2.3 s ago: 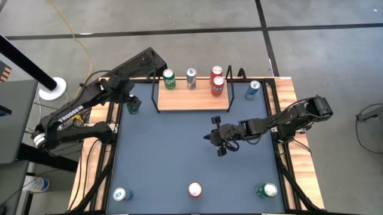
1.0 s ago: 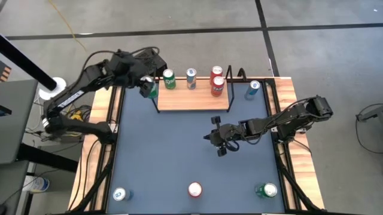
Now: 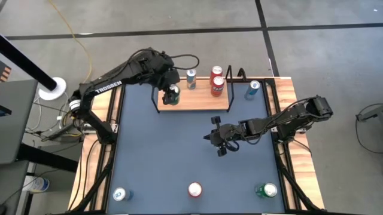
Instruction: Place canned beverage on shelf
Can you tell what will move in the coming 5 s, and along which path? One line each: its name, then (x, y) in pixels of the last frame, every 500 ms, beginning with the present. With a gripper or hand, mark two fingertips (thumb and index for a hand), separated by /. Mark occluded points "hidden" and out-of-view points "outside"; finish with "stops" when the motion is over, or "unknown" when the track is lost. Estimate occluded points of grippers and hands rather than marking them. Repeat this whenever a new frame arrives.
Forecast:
robot's left gripper: (176, 85)/(178, 94) (175, 85)/(177, 93) (176, 85)/(178, 93) (175, 83)/(178, 93) (175, 83)/(178, 93) (174, 80)/(177, 90) (167, 73)/(171, 83) (164, 97)/(167, 110) (162, 119)/(163, 131) stops
robot's right gripper: (204, 137)/(204, 137) (204, 137)/(204, 137) (204, 137)/(204, 137) (204, 137)/(204, 137) (204, 137)/(204, 137) (204, 137)/(204, 137) (200, 134)/(200, 134) (189, 113)/(189, 113) (179, 104)/(179, 104) (179, 98)/(179, 98) (179, 98)/(179, 98)

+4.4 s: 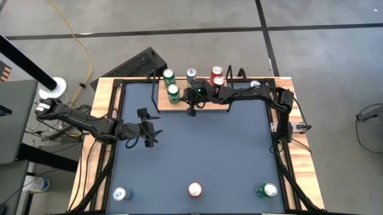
robot's right gripper: (180, 100)/(180, 100) (179, 97)/(179, 97) (175, 99)/(175, 99) (175, 97)/(175, 97) (175, 95)/(175, 95) (177, 93)/(177, 93) (175, 92)/(175, 92) (182, 96)/(182, 96) (207, 121)/(207, 121) (239, 118)/(239, 118) (259, 82)/(259, 82)

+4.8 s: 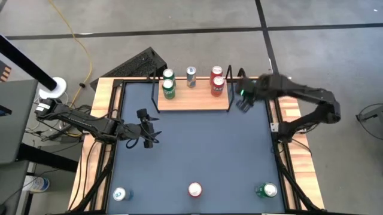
slim blue and silver can: hidden hidden hidden (252, 90) (252, 90) (251, 86) (239, 83) (219, 81) (203, 80) (202, 84) (201, 88)
robot's right gripper: (248, 94)/(248, 94) (255, 82)/(256, 82) (250, 84)/(260, 79) (247, 89)/(258, 83) (250, 89)/(258, 85) (252, 89)/(258, 85) (247, 75)/(254, 71) (227, 73)/(233, 68) (203, 79)/(207, 73) (200, 82)/(205, 77) (200, 90)/(205, 84)

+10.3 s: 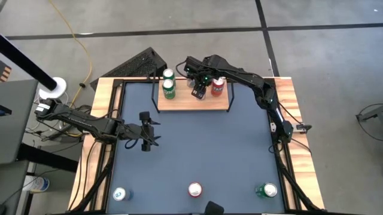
robot's right gripper: (200, 90)/(205, 81) (202, 91)/(204, 81) (203, 94)/(199, 84) (203, 95)/(199, 85) (201, 92)/(200, 87) (199, 92)/(200, 88) (197, 91)/(200, 87) (197, 94)/(201, 84) (197, 91)/(201, 81) (200, 89)/(202, 79) (197, 91)/(196, 80)

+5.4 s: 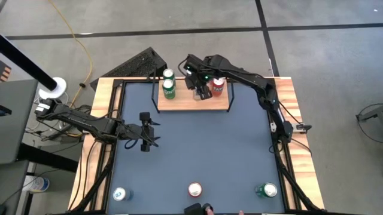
human hand: (190, 214)/(208, 208) (190, 214)/(211, 205) (189, 214)/(215, 203) (191, 214)/(219, 206) (193, 213)/(223, 210) outside outside outside outside outside outside
robot's right gripper: (198, 91)/(195, 81) (201, 89)/(199, 79) (200, 89)/(199, 78) (199, 87)/(201, 77) (197, 86)/(203, 79) (195, 85)/(203, 80) (194, 86)/(202, 80) (192, 88)/(200, 84) (195, 90)/(204, 86) (196, 92)/(204, 87) (203, 102)/(208, 93)

